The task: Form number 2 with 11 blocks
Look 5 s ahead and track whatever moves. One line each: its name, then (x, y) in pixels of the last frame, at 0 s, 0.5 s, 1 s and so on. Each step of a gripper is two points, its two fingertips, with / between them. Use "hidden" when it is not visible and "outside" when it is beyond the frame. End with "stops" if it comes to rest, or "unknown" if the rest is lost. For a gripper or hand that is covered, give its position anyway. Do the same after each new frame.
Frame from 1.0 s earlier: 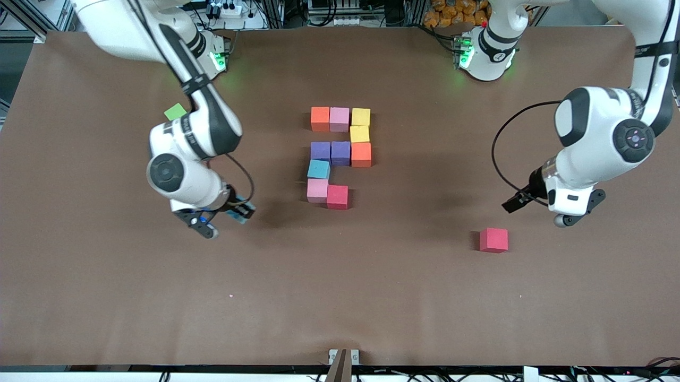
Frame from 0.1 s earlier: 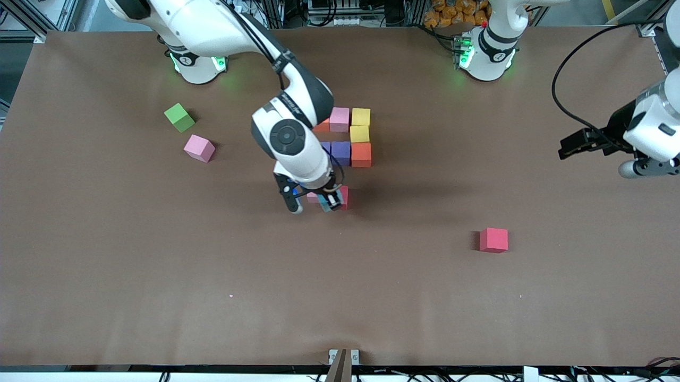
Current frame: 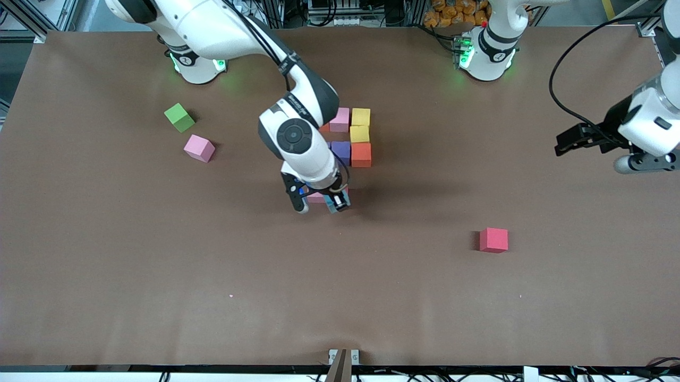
light blue block: (337, 199) (352, 196) (361, 194) (363, 193) (362, 193) (359, 194) stops
robot's left gripper: (558, 153)/(599, 150) (557, 145)/(601, 143) (556, 144)/(601, 142) (558, 144)/(602, 142) (557, 144)/(602, 142) (565, 137)/(611, 135) (568, 137)/(614, 135) (572, 138)/(618, 135) (582, 139)/(629, 135) stops
robot's right gripper: (336, 190)/(343, 205) (354, 189)/(358, 205) (366, 186)/(368, 202) (368, 184)/(368, 200) (365, 185)/(366, 200) (362, 187)/(363, 203) (359, 190)/(359, 206) (359, 185)/(359, 211) (360, 180)/(360, 207) (342, 190)/(345, 218) (271, 218)/(284, 247)

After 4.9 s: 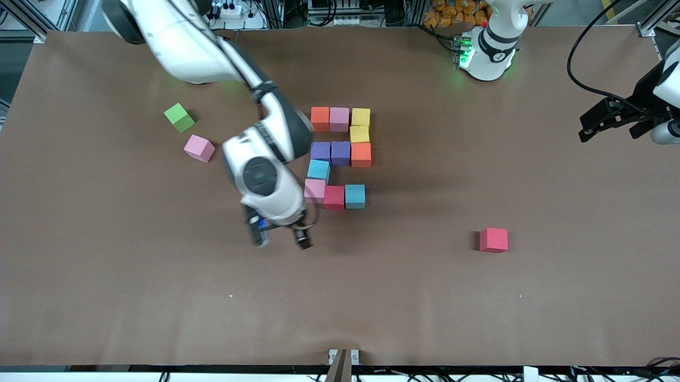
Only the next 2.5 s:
robot's right gripper: (297, 211)/(307, 240) (196, 234)/(218, 258) (112, 209)/(148, 214) (28, 164)/(76, 160) (38, 154)/(82, 150) (41, 156)/(85, 154)

